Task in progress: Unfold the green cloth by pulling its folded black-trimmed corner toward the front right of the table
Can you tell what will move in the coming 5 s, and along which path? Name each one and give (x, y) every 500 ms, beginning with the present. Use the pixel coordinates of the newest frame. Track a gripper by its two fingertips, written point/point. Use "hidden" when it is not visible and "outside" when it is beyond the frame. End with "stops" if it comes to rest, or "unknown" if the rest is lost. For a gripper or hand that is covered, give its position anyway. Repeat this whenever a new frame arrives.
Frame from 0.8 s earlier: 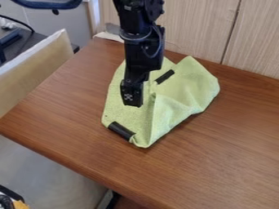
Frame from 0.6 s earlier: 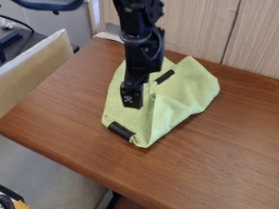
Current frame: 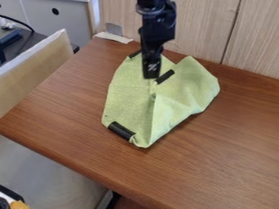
green cloth with black trim: (156, 95) (156, 95) (156, 95) (155, 94) (154, 93) (154, 94) (155, 96) (160, 108) (168, 121) (175, 128) (177, 130)
black robot gripper: (151, 78)/(153, 63) (165, 80)/(157, 65) (175, 84)/(162, 69) (175, 86)/(167, 77) (174, 82)/(169, 79) (174, 76)/(169, 73) (183, 71)/(179, 69) (211, 110)/(208, 104) (232, 147)/(229, 140) (232, 167)/(233, 154) (228, 168)/(229, 150)

